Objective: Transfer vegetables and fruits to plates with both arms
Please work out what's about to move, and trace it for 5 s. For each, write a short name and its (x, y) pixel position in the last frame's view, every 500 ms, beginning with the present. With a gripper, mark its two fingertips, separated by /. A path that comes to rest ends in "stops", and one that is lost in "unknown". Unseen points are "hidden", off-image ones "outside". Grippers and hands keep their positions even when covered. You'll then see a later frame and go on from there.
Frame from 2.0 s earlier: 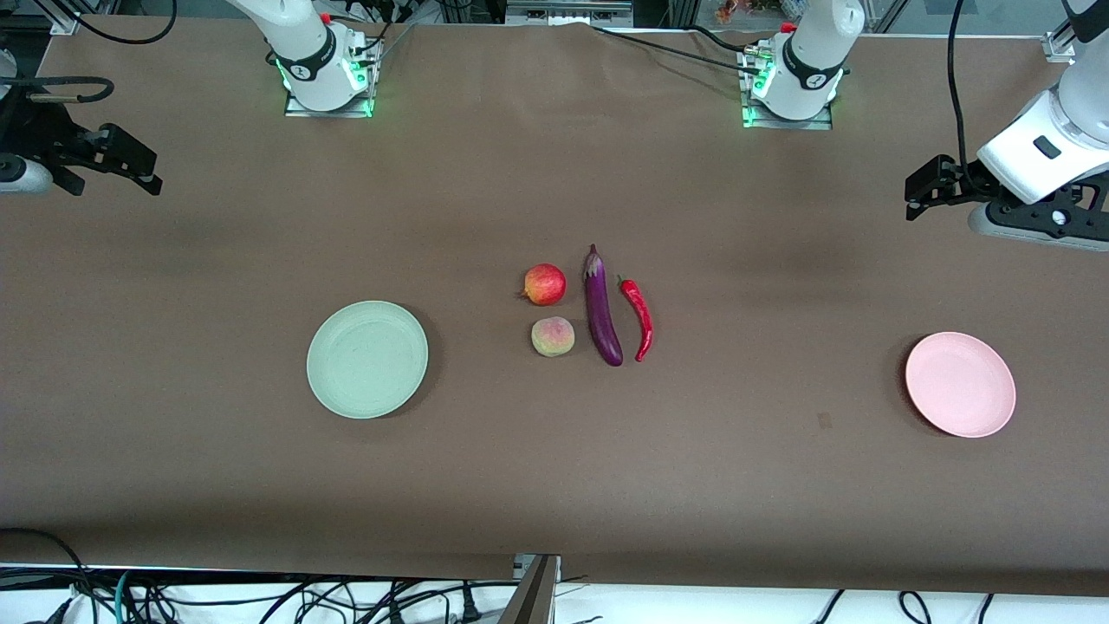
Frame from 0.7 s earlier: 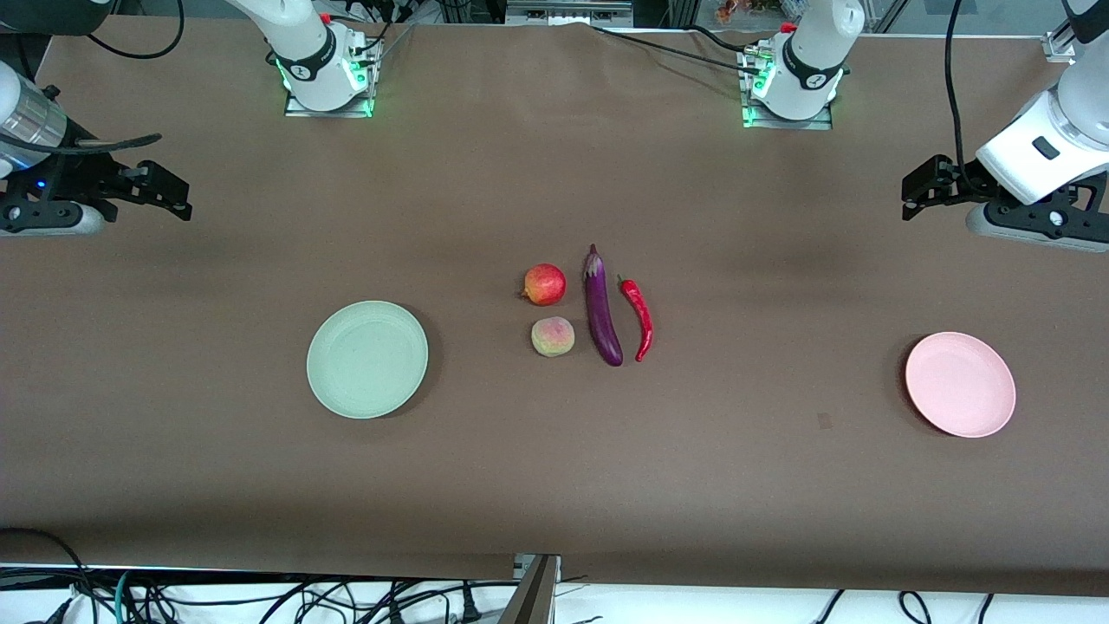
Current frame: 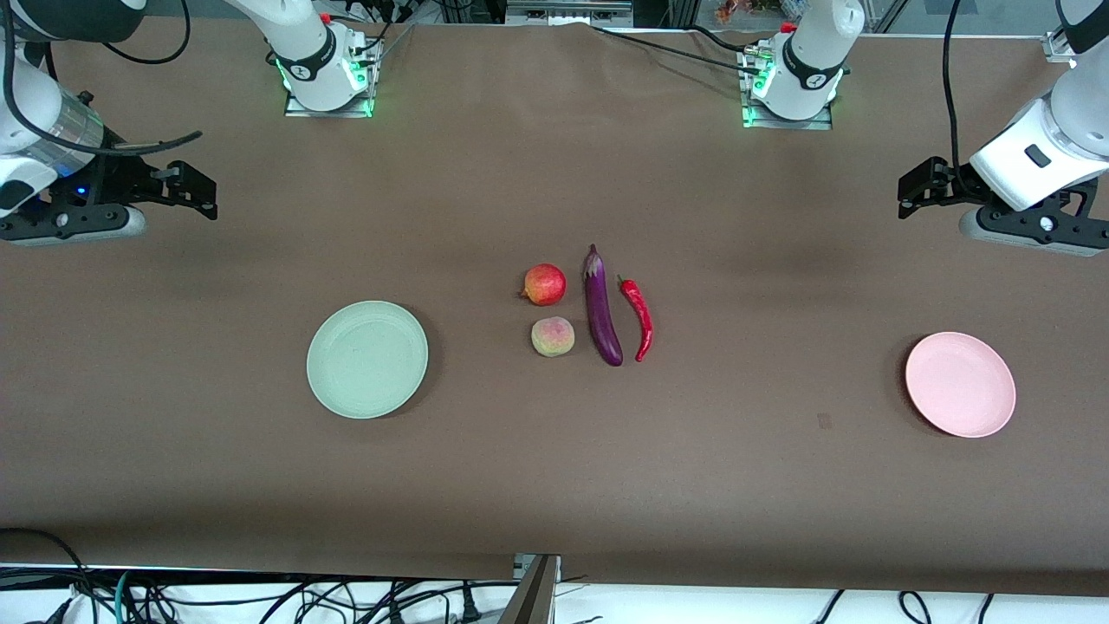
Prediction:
red chili pepper: (639, 319) (639, 319) (639, 319) (639, 319) (639, 319) (648, 319) (764, 329) (901, 345) (967, 383) stops
robot's left gripper: (902, 213)/(974, 224) (837, 251)/(895, 265) (739, 298)/(791, 304) (646, 316)/(692, 320) (622, 309)/(661, 310) (641, 312)/(649, 312) (762, 320)/(771, 321) (910, 335)/(921, 338) (978, 378)/(989, 383) (985, 381)/(995, 386) (973, 376)/(1005, 391)
robot's right gripper: (145, 222)/(213, 215) (180, 232)/(246, 221) (186, 234)/(253, 220) (236, 243)/(297, 228) (305, 268)/(362, 260) (375, 285)/(429, 283) (461, 290)/(511, 296) (507, 291)/(554, 296) (519, 284)/(565, 287) stops

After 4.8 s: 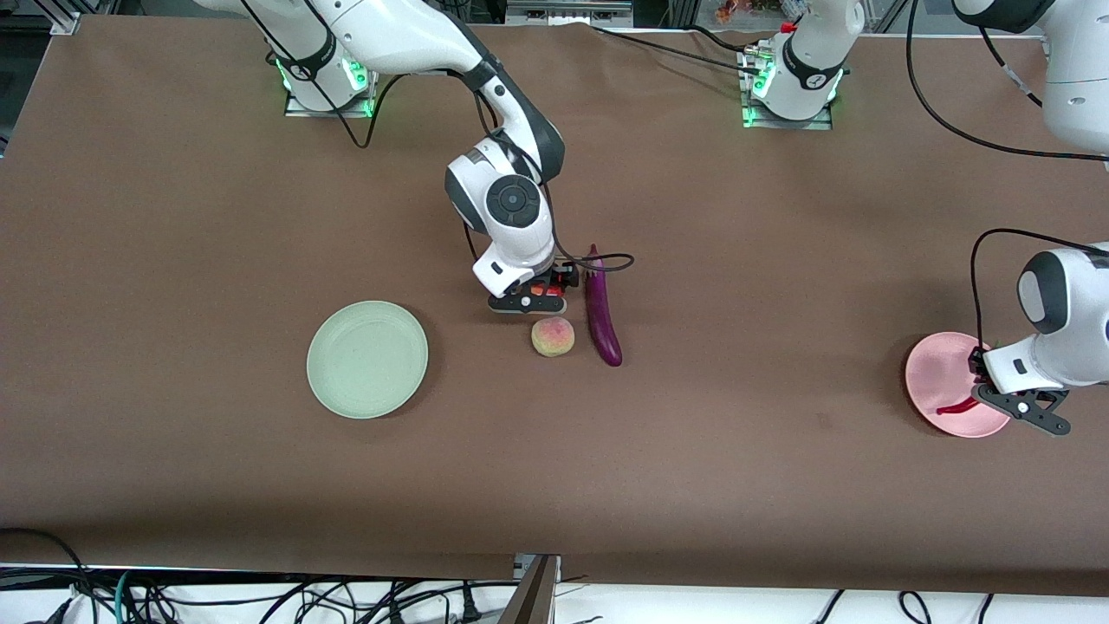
red pomegranate: (544, 284) (544, 283) (545, 281) (529, 285) (463, 306) (397, 327) (344, 346) (343, 339) stops
purple eggplant: (601, 307) (601, 307) (601, 307) (601, 307) (601, 307) (601, 307) (601, 307) (601, 307) (636, 308) (754, 317) (892, 328)
robot's left gripper: (980, 379)/(995, 386) (965, 372)/(1015, 397) (914, 336)/(963, 365) (818, 314)/(864, 335) (694, 302)/(743, 311) (669, 308)/(717, 315) (581, 293)/(626, 294) (574, 295)/(611, 294) (612, 298)/(629, 298) (744, 299)/(764, 301) (898, 318)/(918, 327)
robot's right gripper: (515, 287)/(560, 289) (517, 284)/(563, 285) (520, 280)/(565, 281) (522, 281)/(560, 282) (509, 288)/(547, 288) (389, 312)/(431, 307) (316, 344)/(357, 341) (313, 352)/(363, 351) (400, 334)/(450, 344) (484, 334)/(529, 349) (524, 329)/(566, 343)

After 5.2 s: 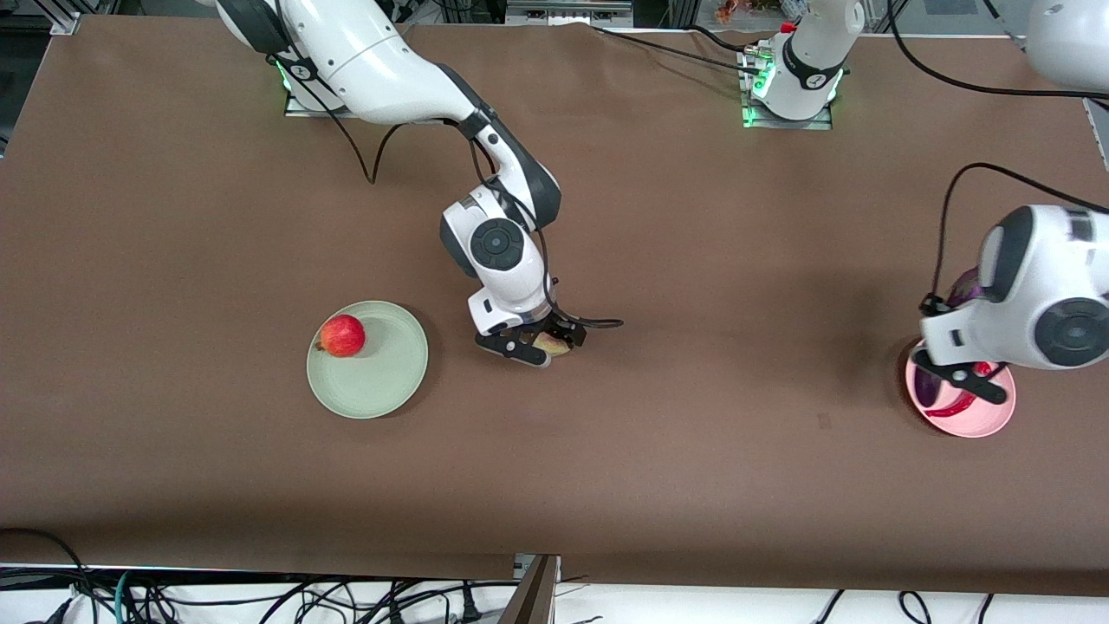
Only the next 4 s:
purple eggplant: (944, 333) (982, 362) (960, 364) stops
yellow-pink peach: (553, 336) (529, 350) (399, 350) (392, 343) stops
robot's left gripper: (942, 316)/(961, 325) (979, 342)/(995, 353) (958, 344)/(975, 356) (954, 336)/(996, 368) (934, 278)/(991, 309) (939, 233)/(1013, 260) (952, 259)/(1024, 263) (937, 206)/(1012, 211) (934, 216)/(1008, 220)
robot's right gripper: (529, 331)/(570, 344) (506, 344)/(543, 356) (376, 351)/(420, 355) (354, 347)/(400, 349) (308, 336)/(363, 341) (188, 222)/(254, 225) (183, 221)/(248, 222) (176, 219)/(242, 221) (169, 219)/(237, 218)

